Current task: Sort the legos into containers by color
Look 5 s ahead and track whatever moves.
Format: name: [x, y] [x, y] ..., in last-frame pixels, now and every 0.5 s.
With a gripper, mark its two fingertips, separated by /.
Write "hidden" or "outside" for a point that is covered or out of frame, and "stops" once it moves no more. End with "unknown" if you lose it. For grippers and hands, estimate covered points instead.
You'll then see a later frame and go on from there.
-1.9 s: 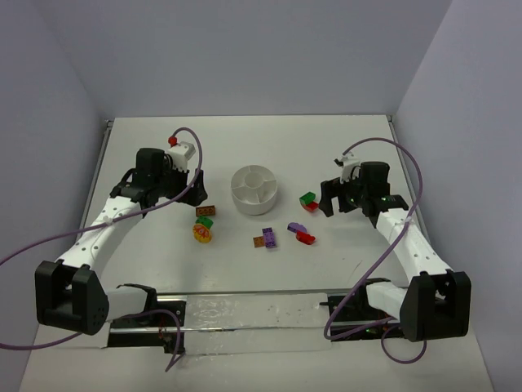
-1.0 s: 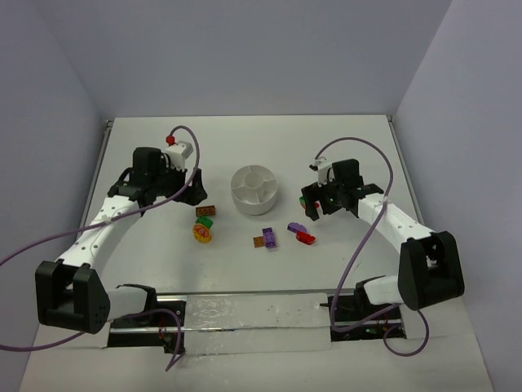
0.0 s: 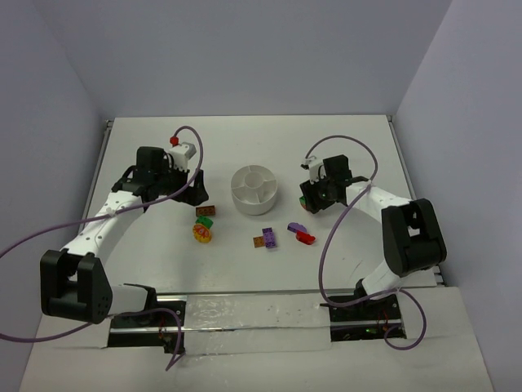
green square brick: [308, 198] [307, 195] [306, 183] [292, 182] [284, 184] [281, 186] hidden hidden hidden hidden [272, 171]
red curved brick: [311, 207] [310, 203] [309, 192] [293, 191] [283, 194] [280, 195] [279, 196] [280, 195] [281, 193] [278, 189] [281, 194]
robot's left gripper: [187, 189]/[208, 197] [187, 189]/[208, 196] [201, 155]/[219, 163] [243, 173]/[259, 180] [258, 178]/[274, 186] [266, 177]/[280, 184] [270, 181]/[283, 187] [277, 185]/[284, 189] [277, 182]/[284, 185] [273, 177]/[281, 180] [266, 171]/[273, 173]
robot's right gripper: [306, 208]/[316, 202] [307, 209]/[314, 205] [309, 195]/[316, 188] [291, 196]/[298, 189] [283, 198]/[291, 193] [280, 200]/[287, 195] [279, 201]/[287, 196] [280, 200]/[287, 195] [281, 197]/[289, 192] [278, 192]/[286, 188] [282, 203]/[290, 198]

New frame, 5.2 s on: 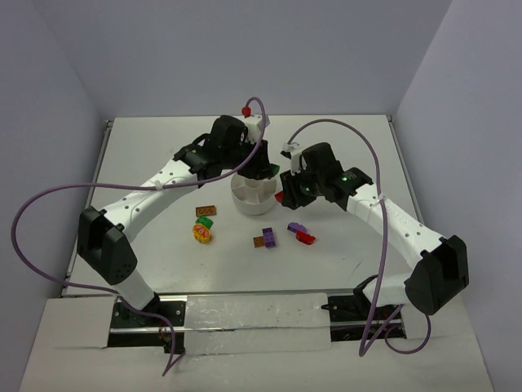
red curved brick: [282, 197] [292, 191] [312, 182] [311, 181] [316, 178] stops
robot's left gripper: [266, 171]/[273, 173] [235, 165]/[242, 171] [236, 171]/[235, 180] [245, 169]/[241, 178] [248, 170]/[244, 178] [250, 171]/[245, 180] [259, 149]/[250, 172] [180, 159]/[196, 183] [184, 194]/[185, 207] [191, 204]/[188, 219] [202, 212]/[196, 227]
robot's right gripper: [282, 203]/[291, 198] [293, 197]/[302, 193] [310, 188]/[319, 186] [309, 187]/[319, 185] [316, 184]/[325, 182] stops

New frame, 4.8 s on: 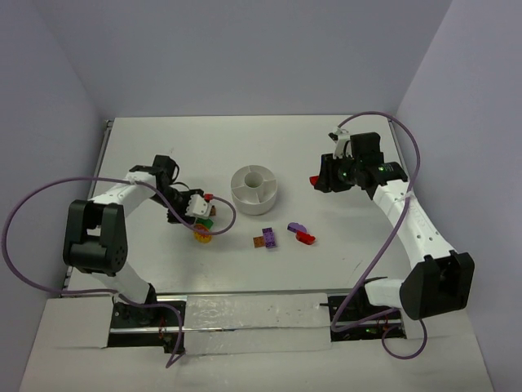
red curved brick: [316, 180] [316, 181] [316, 181] [316, 181] [316, 181] [316, 181] [315, 181] [314, 181] [314, 181] [313, 181] [297, 177]
green square brick: [205, 222] [205, 223] hidden hidden hidden [236, 171] [242, 168] [250, 165] hidden hidden [254, 183]
robot's left gripper: [197, 209]/[192, 224] [206, 215]/[201, 228] [210, 216]/[204, 228] [208, 220]/[202, 230] [212, 221]/[208, 227] [233, 178]/[232, 187] [250, 155]/[254, 161] [255, 160]/[259, 165] [255, 166]/[260, 171] [251, 161]/[265, 176] [221, 109]/[242, 123]
robot's right gripper: [315, 186]/[325, 184] [315, 186]/[324, 185] [315, 187]/[324, 185] [315, 187]/[324, 185] [315, 187]/[324, 185] [315, 187]/[324, 185] [315, 187]/[324, 185] [313, 185]/[322, 184] [314, 186]/[323, 184] [313, 186]/[322, 184] [299, 181]/[308, 177]

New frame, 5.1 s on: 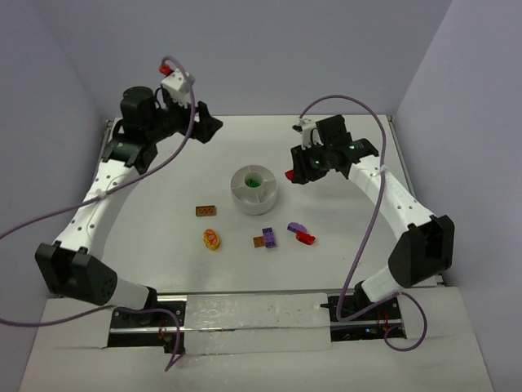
red curved brick: [291, 175] [275, 177] [272, 189] [269, 189] [267, 188] [268, 194] stops
robot's left gripper: [201, 110]/[223, 122] [193, 140]/[214, 151] [189, 143]/[210, 149] [189, 143]/[209, 150] [189, 144]/[209, 151] [189, 145]/[209, 151] [187, 145]/[207, 153] [187, 146]/[207, 154] [188, 147]/[209, 155] [190, 148]/[210, 156] [192, 151]/[211, 158]
robot's right gripper: [292, 181]/[300, 177] [277, 182]/[285, 177] [275, 195]/[281, 188] [271, 193]/[278, 186] [268, 192]/[275, 185] [262, 193]/[275, 179] [307, 216]/[319, 207] [305, 232]/[315, 223] [300, 236]/[310, 227] [304, 242]/[311, 234] [307, 243]/[310, 238]

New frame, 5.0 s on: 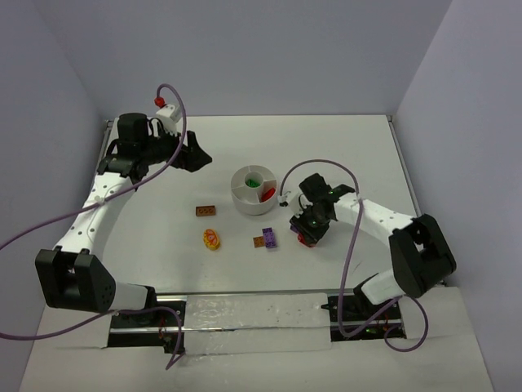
purple rounded brick: [298, 229] [285, 209] hidden hidden hidden hidden [256, 174] [227, 149] [208, 140] [202, 135] [198, 134]
red long brick: [306, 240] [294, 219] hidden hidden hidden hidden hidden hidden hidden hidden hidden
robot's left gripper: [192, 151]/[211, 158] [233, 181]/[246, 188] [254, 197]/[265, 200] [263, 202]/[270, 204] [265, 206]/[272, 207] [267, 207]/[271, 207] [247, 170]/[251, 169] [219, 149]/[223, 148] [200, 141]/[204, 140] [195, 137]/[198, 136] [190, 135]/[194, 134]
robot's right gripper: [307, 243]/[310, 238] [300, 220]/[303, 213] [291, 222]/[292, 214] [286, 219]/[287, 211] [285, 219]/[286, 211] [283, 220]/[284, 212] [280, 226]/[281, 217] [290, 211]/[291, 203] [287, 191]/[286, 184] [280, 183]/[277, 176] [278, 185]/[275, 179]

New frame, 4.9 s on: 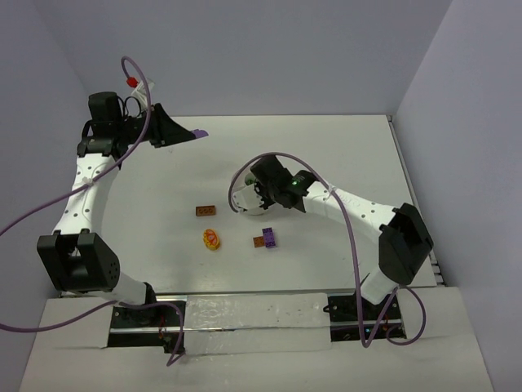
purple rounded brick: [198, 134] [197, 132] [196, 132] [197, 151] [202, 165] [222, 158] [237, 157] [235, 177] [242, 188] [245, 193] [247, 197]
robot's left gripper: [191, 136]/[195, 135] [190, 134]/[193, 133] [189, 134]/[192, 133] [189, 136]/[192, 135] [195, 170]/[201, 172] [219, 156]/[225, 162] [230, 151]/[235, 159] [231, 171]/[234, 179] [236, 182]/[241, 189] [239, 188]/[245, 193] [234, 183]/[250, 195]
robot's right gripper: [278, 184]/[275, 177] [277, 187]/[274, 181] [277, 190]/[272, 183] [278, 195]/[267, 175] [285, 185]/[285, 153] [305, 198]/[318, 170] [306, 202]/[321, 178] [306, 206]/[321, 181] [306, 207]/[321, 183] [306, 210]/[322, 186] [303, 213]/[320, 191]

